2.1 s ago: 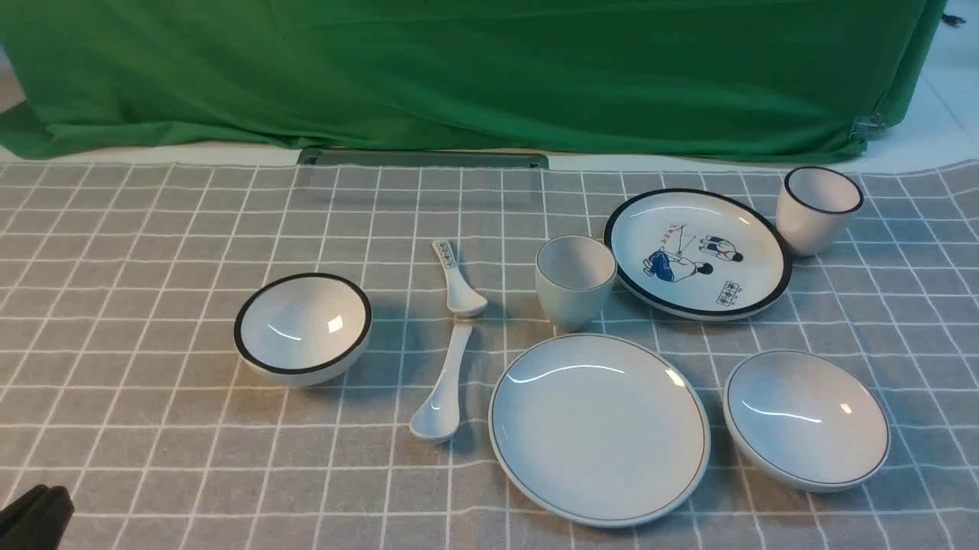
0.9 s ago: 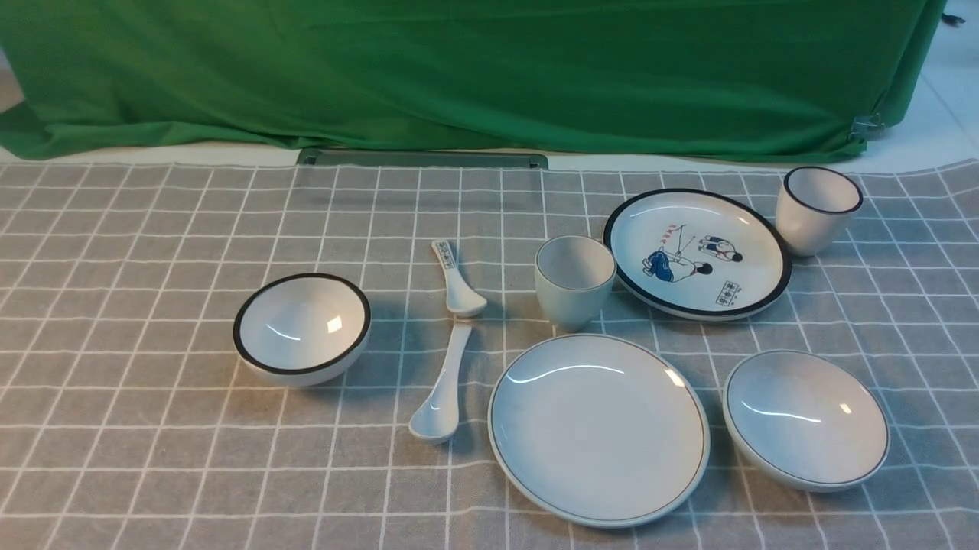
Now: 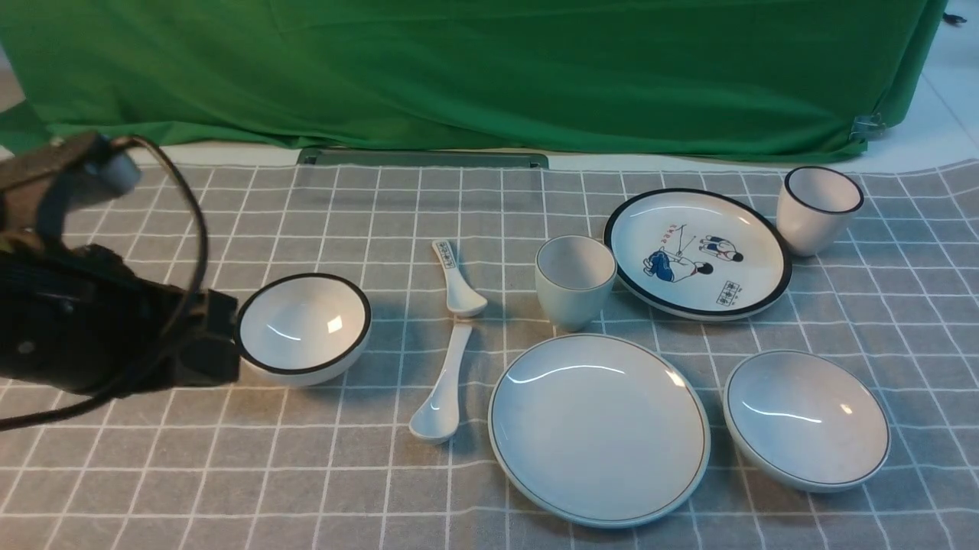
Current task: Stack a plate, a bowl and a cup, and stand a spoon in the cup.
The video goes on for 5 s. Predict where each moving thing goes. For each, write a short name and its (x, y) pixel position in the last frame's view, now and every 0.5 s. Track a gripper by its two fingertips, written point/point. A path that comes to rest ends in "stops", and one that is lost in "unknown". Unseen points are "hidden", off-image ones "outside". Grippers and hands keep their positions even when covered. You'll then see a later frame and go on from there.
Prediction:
white bowl with thin rim line: (806, 420) (806, 420) (800, 418) (733, 402) (613, 384) (598, 408) stops
white cup with thin rim line: (575, 281) (575, 281) (575, 281) (575, 281) (575, 281) (575, 281) (572, 280) (582, 316) (609, 383) (606, 387) (603, 391)
robot's left gripper: (211, 361)/(214, 361) (292, 426)/(295, 427) (229, 403)/(231, 404) (226, 402)/(229, 403) (232, 386)/(234, 387) (228, 397)/(231, 397) (225, 408)/(227, 409) (229, 395)/(231, 395) (233, 380)/(236, 380) (299, 339)/(299, 339) (446, 311)/(451, 312)
robot's right gripper: outside outside (835, 424)/(896, 423) (826, 355)/(835, 355) (660, 388)/(668, 387) (614, 342)/(666, 337) (582, 262)/(627, 263) (628, 202)/(636, 201) (633, 365)/(642, 362) (657, 312)/(710, 291) outside

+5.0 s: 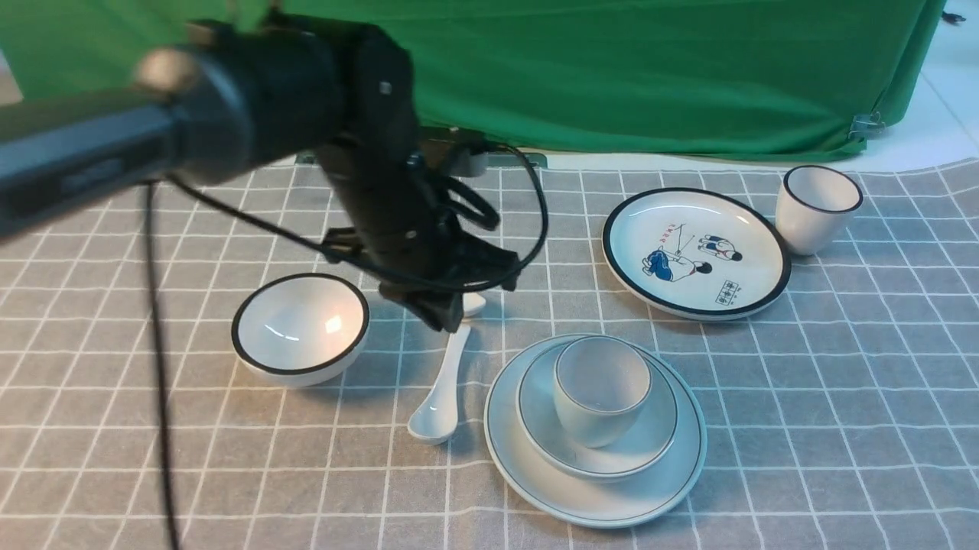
long plain white spoon: (442, 390) (442, 390) (449, 359) (557, 234) (629, 304) (629, 344) (614, 351) stops
robot's left gripper: (446, 311)/(451, 312) (439, 329)/(493, 342) (464, 268)/(478, 272) (580, 147)/(598, 150) (679, 221)/(694, 229) (672, 282)/(693, 295) (504, 236)/(523, 247) (253, 391)/(254, 391) (173, 445)/(174, 446) (77, 432)/(79, 433) (37, 504)/(39, 504)

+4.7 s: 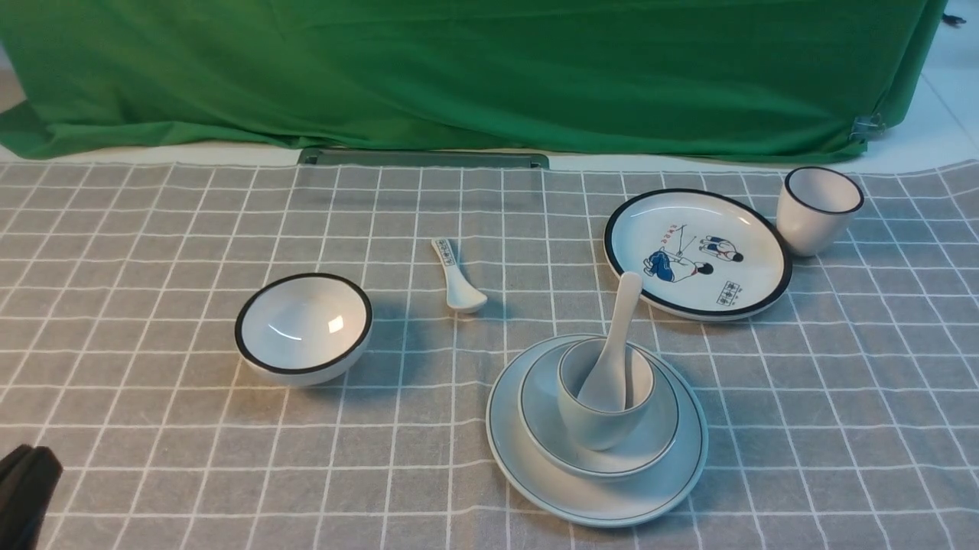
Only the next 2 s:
robot's left gripper: (18, 466)/(21, 466) (37, 506)/(40, 507) stops

